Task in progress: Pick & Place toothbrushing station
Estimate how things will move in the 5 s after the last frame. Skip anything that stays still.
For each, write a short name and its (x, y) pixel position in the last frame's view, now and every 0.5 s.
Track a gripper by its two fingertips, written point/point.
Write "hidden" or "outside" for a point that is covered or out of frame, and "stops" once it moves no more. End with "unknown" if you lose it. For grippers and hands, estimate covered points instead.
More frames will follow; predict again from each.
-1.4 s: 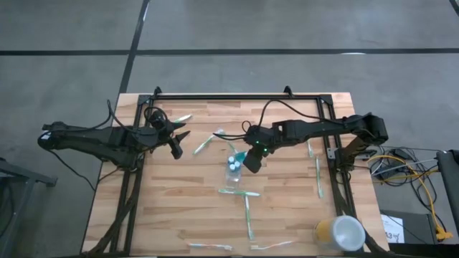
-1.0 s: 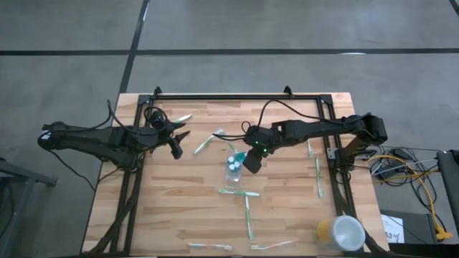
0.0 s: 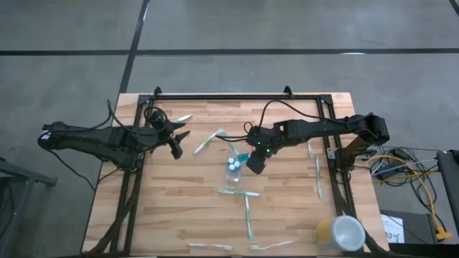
small teal mouthwash bottle: (245, 157) (245, 157) (245, 156) (244, 154) (244, 153) (244, 153) (244, 153) (243, 153) (245, 153) (251, 153) (253, 152)
robot's left gripper: (185, 123)/(189, 130) (185, 123)/(189, 130) (185, 123)/(189, 130) (185, 123)/(189, 130) (185, 123)/(189, 130) (185, 123)/(189, 130) (191, 133)/(193, 141) (201, 147)/(203, 154) (219, 157)/(221, 164) (228, 160)/(229, 167) (228, 156)/(229, 162)
robot's right gripper: (251, 160)/(253, 156) (251, 160)/(253, 157) (251, 160)/(253, 156) (250, 157)/(252, 153) (250, 157)/(252, 153) (250, 157)/(252, 153) (250, 157)/(252, 153) (249, 157)/(251, 153) (251, 157)/(253, 153) (256, 155)/(258, 151) (259, 154)/(261, 150)

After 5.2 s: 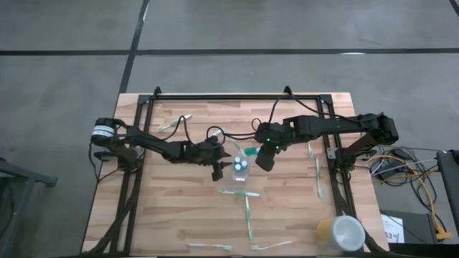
small teal mouthwash bottle: (253, 151) (254, 151) (256, 152) (255, 153) (255, 155) (255, 159) (253, 160) (253, 161) (253, 162) (249, 163) (248, 163)
robot's left gripper: (231, 156)/(232, 163) (236, 157)/(237, 164) (234, 154)/(235, 162) (227, 140)/(228, 148) (221, 133)/(222, 142) stops
robot's right gripper: (259, 154)/(261, 150) (260, 154)/(262, 151) (262, 155)/(264, 151) (261, 156)/(263, 152) (261, 158)/(263, 154) (262, 163)/(263, 159) (258, 163)/(259, 159) (260, 163)/(262, 159) (260, 165)/(262, 161) (256, 165)/(257, 162) (255, 166)/(257, 161)

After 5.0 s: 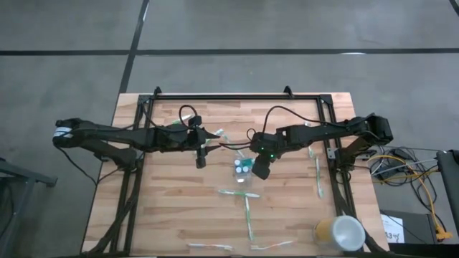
robot's left gripper: (219, 136)/(221, 144) (219, 136)/(221, 144) (212, 130)/(213, 138) (195, 125)/(197, 134) (184, 125)/(185, 135) (184, 130)/(184, 139) (184, 128)/(184, 137) (188, 130)/(188, 139) (189, 119)/(192, 126) (196, 117)/(200, 124) (198, 117)/(201, 123)
robot's right gripper: (255, 166)/(257, 161) (254, 167)/(257, 160) (253, 159)/(255, 153) (259, 144)/(260, 137) (260, 147)/(261, 141) (260, 144)/(260, 138) (260, 144)/(260, 138) (260, 144)/(260, 138) (260, 143)/(260, 138) (258, 139)/(260, 134) (258, 137)/(260, 132)

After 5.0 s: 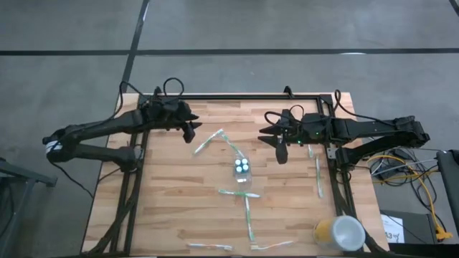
robot's left gripper: (198, 117)/(201, 123) (200, 119)/(203, 124) (205, 117)/(208, 122) (203, 121)/(206, 126) (204, 123)/(206, 128) (207, 125)/(209, 130) (215, 127)/(217, 132) (216, 125)/(219, 129) (220, 126)/(222, 130) stops

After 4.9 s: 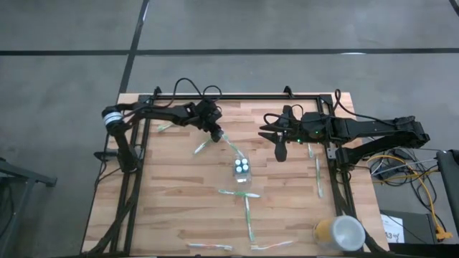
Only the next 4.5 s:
wrapped green and white toothbrush: (208, 142) (208, 142) (207, 141) (207, 136) (207, 121) (207, 126) (209, 133) (227, 139) (240, 143) (243, 143)
robot's left gripper: (220, 127)/(223, 131) (219, 129)/(222, 133) (219, 131)/(220, 132) (221, 125)/(221, 125) (220, 101)/(221, 102) (208, 110)/(208, 112) (210, 119)/(210, 121) (229, 129)/(228, 130) (246, 133)/(246, 135) (250, 132)/(250, 134)

